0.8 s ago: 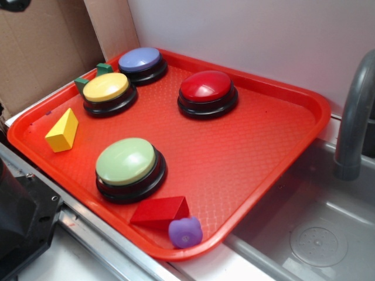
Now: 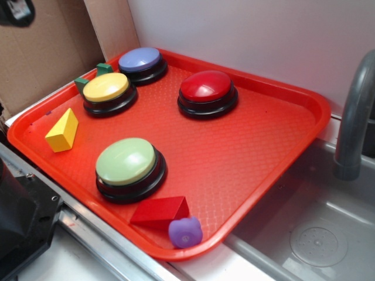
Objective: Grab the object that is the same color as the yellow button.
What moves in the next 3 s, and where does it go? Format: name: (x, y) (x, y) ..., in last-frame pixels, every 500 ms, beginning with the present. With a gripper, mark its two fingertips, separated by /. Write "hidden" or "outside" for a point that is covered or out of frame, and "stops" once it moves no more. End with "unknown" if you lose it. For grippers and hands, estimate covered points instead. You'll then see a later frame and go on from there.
yellow triangular block: (63, 132) (63, 132) (63, 132) (62, 121) (62, 102) (61, 83) (61, 71)
robot's right gripper: outside/(26, 26) (16, 75)/(57, 74) (34, 112)/(74, 110) (44, 133)/(82, 129) (53, 142)/(86, 141) (59, 118)/(84, 116) (74, 60)/(99, 57)

